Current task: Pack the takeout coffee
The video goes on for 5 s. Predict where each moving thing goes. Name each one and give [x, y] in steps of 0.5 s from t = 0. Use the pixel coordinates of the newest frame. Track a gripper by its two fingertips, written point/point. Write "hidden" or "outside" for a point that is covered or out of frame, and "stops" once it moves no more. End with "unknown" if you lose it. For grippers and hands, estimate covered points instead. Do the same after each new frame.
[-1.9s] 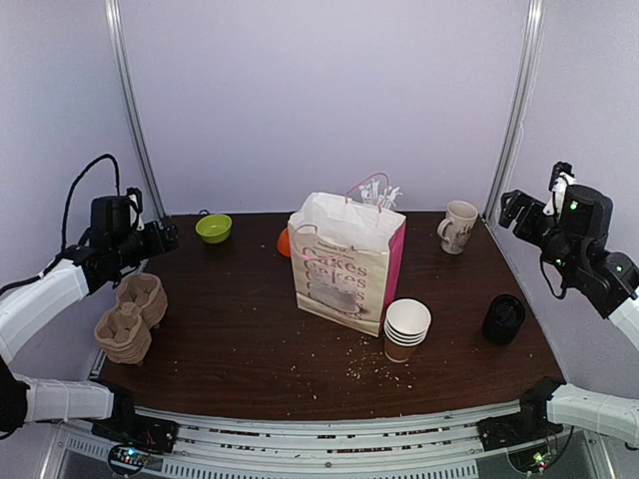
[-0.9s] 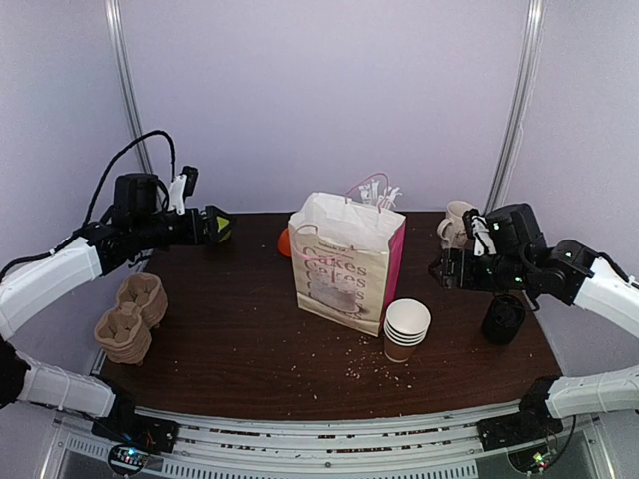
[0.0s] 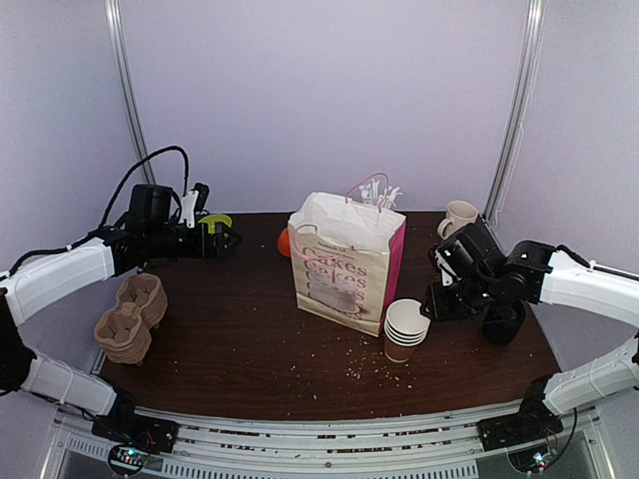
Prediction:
stack of paper cups: [405, 332] [409, 331] [409, 332] [385, 362] [372, 365] stops
single brown paper cup: [406, 325] [410, 324] [410, 324] [388, 354] [375, 358] stops
robot's left gripper: [212, 241]/[241, 240] [207, 251]/[234, 250] [241, 303]/[269, 307] [281, 339]/[310, 346] [312, 354]/[335, 360] [324, 362]/[344, 367] [330, 360]/[349, 364] [338, 362]/[348, 364] [339, 360]/[346, 361] [336, 361]/[345, 362] [329, 363]/[339, 365]
robot's right gripper: [421, 311]/[432, 310] [428, 312]/[429, 312] [432, 308]/[432, 308] [408, 338]/[408, 338] [398, 343]/[398, 343] [396, 342]/[396, 342] [393, 346]/[393, 346] [391, 346]/[391, 346] [383, 346]/[398, 344] [380, 334]/[398, 327] [355, 368]/[368, 358]

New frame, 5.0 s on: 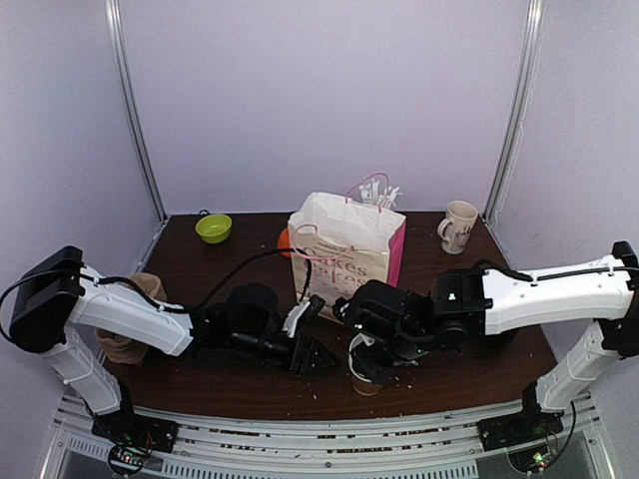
single brown paper cup: [371, 359] [371, 359] [371, 359] [371, 360] [373, 360] [377, 352] [379, 331] [362, 318] [323, 339] hidden hidden
robot's left gripper: [329, 363]/[339, 365] [327, 362]/[342, 365] [338, 355]/[353, 357] [339, 361]/[353, 362] [343, 362]/[353, 363] [345, 361]/[356, 361] [340, 359]/[355, 361] [303, 327]/[326, 331] [228, 308]/[258, 307] [215, 322]/[247, 321] [207, 320]/[238, 317]
robot's right gripper: [355, 368]/[368, 358] [362, 362]/[362, 361] [359, 364]/[360, 364] [357, 368]/[358, 368] [358, 370]/[359, 369] [363, 360]/[363, 359] [371, 329]/[372, 328] [360, 308]/[361, 308] [292, 355]/[292, 355] [288, 375]/[288, 374] [299, 381]/[300, 380]

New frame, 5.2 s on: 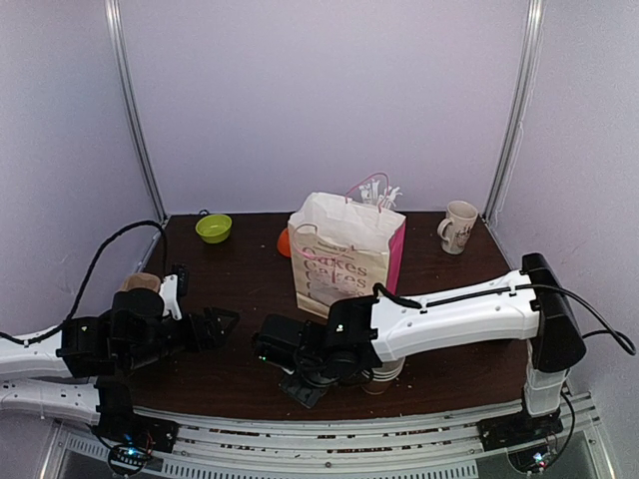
stack of paper cups: [379, 366] [379, 366] [380, 366] [382, 366] [384, 365] [413, 329] [454, 273] stops
robot's left gripper: [206, 319]/[237, 316] [208, 320]/[239, 317] [218, 322]/[251, 320] [225, 324]/[258, 322] [225, 326]/[258, 325] [226, 327]/[258, 326] [231, 326]/[264, 327] [234, 326]/[268, 331] [235, 322]/[269, 327] stops
robot's right gripper: [298, 382]/[301, 377] [291, 386]/[311, 362] [383, 322]/[406, 307] [389, 349]/[411, 341] [393, 354]/[401, 352] [425, 320]/[427, 320] [472, 264]/[475, 264] [461, 259]/[470, 261] [461, 239]/[486, 240] [481, 304]/[502, 304] [485, 299]/[501, 301]

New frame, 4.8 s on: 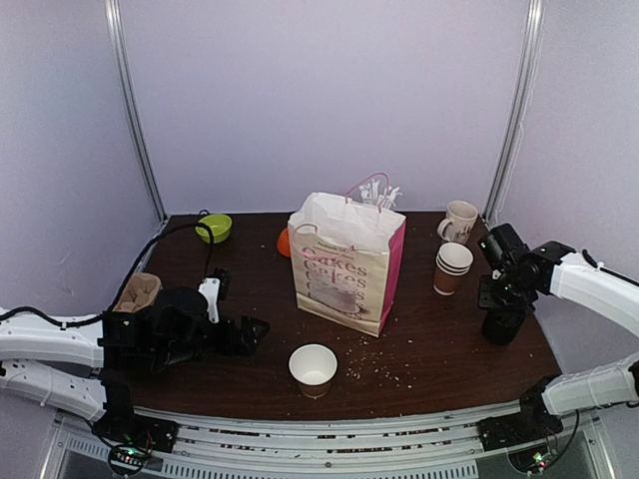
black cup lid: [507, 309] [507, 309] [507, 309] [509, 306] [479, 277] [380, 289] [308, 321] [276, 346] [263, 358] stops
robot's left gripper: [233, 321]/[267, 325] [233, 321]/[267, 326] [232, 322]/[267, 327] [232, 324]/[266, 328] [231, 322]/[265, 327] [232, 262]/[252, 288] [244, 256]/[239, 328] [276, 292]/[254, 364] [268, 323]/[248, 365] [270, 333]/[251, 368] [261, 348]/[251, 365]
robot's right gripper: [484, 300]/[500, 302] [489, 301]/[500, 302] [489, 305]/[496, 306] [494, 304]/[497, 305] [475, 274]/[477, 274] [370, 287]/[370, 287] [308, 342]/[307, 341] [282, 368]/[281, 366] [277, 377]/[276, 376] [273, 380]/[272, 379] [275, 387]/[268, 377]

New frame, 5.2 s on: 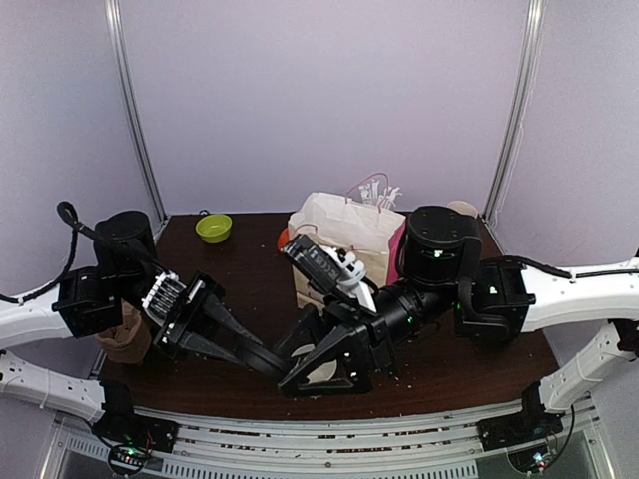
black cup lid: [262, 358] [281, 361] [270, 403] [263, 429] [263, 429] [263, 429] [263, 429] [273, 410] [287, 385] [300, 359] [312, 360]
robot's left gripper: [261, 346]/[252, 363] [253, 320]/[250, 339] [245, 299]/[246, 314] [229, 317]/[248, 321] [230, 391]/[265, 409] [243, 408]/[278, 435] [247, 414]/[277, 438] [248, 414]/[272, 434] [252, 362]/[280, 383] [286, 342]/[310, 366] [301, 343]/[322, 368]
robot's right gripper: [281, 391]/[265, 367] [357, 292]/[362, 269] [331, 326]/[350, 305] [322, 386]/[343, 364] [340, 366]/[366, 344] [348, 362]/[376, 340] [348, 362]/[376, 340] [348, 363]/[376, 341] [351, 348]/[380, 331] [364, 342]/[392, 334] [358, 346]/[384, 340]

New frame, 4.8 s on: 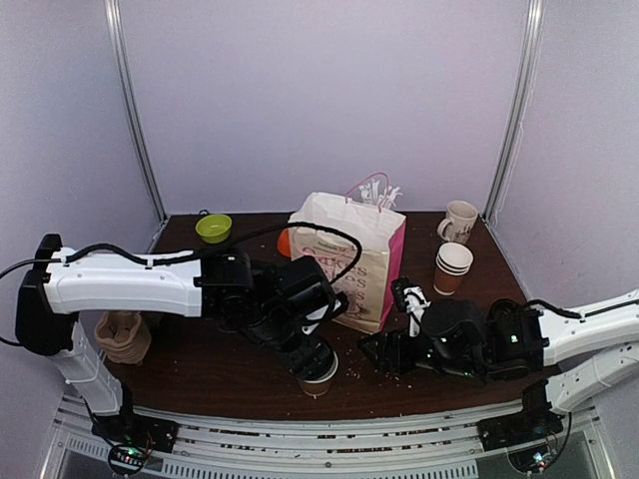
robot's left gripper: [298, 342]/[320, 366] [301, 345]/[323, 369] [306, 346]/[327, 371] [305, 345]/[326, 370] [303, 346]/[324, 371] [303, 347]/[326, 375] [305, 348]/[329, 376] [302, 346]/[328, 378] [279, 332]/[313, 363] [266, 337]/[296, 343] [282, 348]/[308, 351]
robot's right gripper: [359, 344]/[386, 337] [354, 347]/[381, 342] [352, 349]/[378, 344] [351, 350]/[377, 345] [350, 350]/[376, 344] [345, 355]/[370, 351] [335, 357]/[358, 358] [331, 361]/[354, 363] [331, 360]/[353, 363] [327, 354]/[348, 360] [320, 361]/[343, 367]

